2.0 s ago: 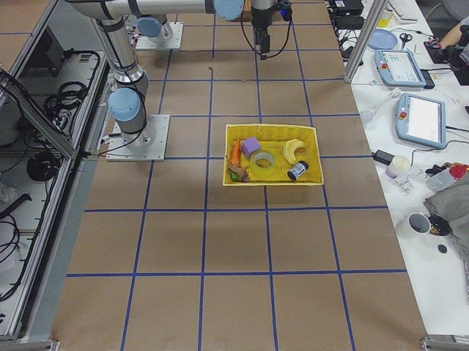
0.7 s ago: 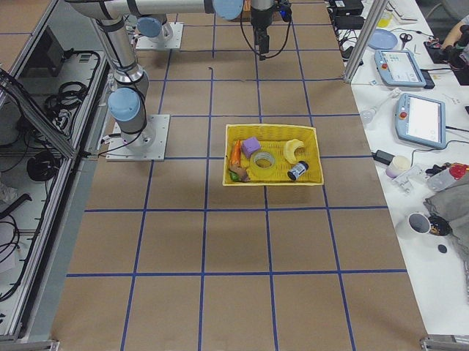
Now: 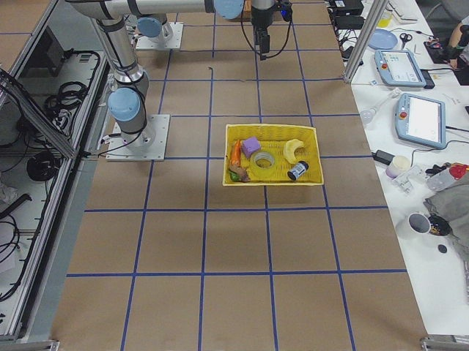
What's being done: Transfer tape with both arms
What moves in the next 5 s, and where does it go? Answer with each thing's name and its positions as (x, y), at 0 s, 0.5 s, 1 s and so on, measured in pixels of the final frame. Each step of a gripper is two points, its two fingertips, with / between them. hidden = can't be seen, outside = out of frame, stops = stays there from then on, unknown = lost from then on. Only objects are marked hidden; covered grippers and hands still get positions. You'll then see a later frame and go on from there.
yellow tape roll: (262, 164) (262, 164) (262, 164) (262, 164) (262, 164) (262, 164) (265, 158) (275, 139) (285, 121) (288, 103) (281, 88)
robot's right gripper: (258, 46)/(263, 60) (258, 47)/(263, 61) (261, 56)/(266, 71) (270, 95)/(282, 111) (273, 146)/(287, 162) (269, 161)/(279, 174) (269, 167)/(273, 173) (277, 166)/(280, 169) (296, 140)/(299, 144) (299, 97)/(301, 100) (287, 80)/(289, 83)

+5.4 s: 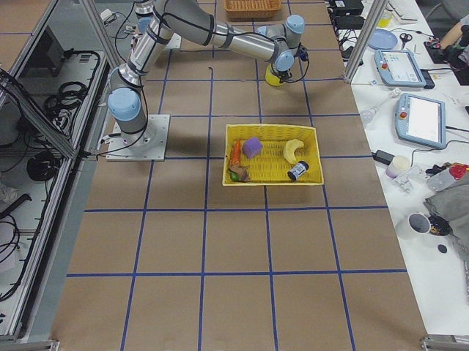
robot's left gripper: outside outside outside/(256, 3) (272, 18)/(274, 24) (276, 45)/(277, 51) (275, 62)/(276, 68) (276, 67)/(277, 70) (283, 49)/(283, 51) (283, 1)/(283, 4) outside outside
robot's right gripper: (280, 79)/(281, 82) (280, 75)/(283, 80) (277, 49)/(283, 62) (260, 40)/(264, 54) (250, 43)/(252, 57) (254, 41)/(255, 55) stops

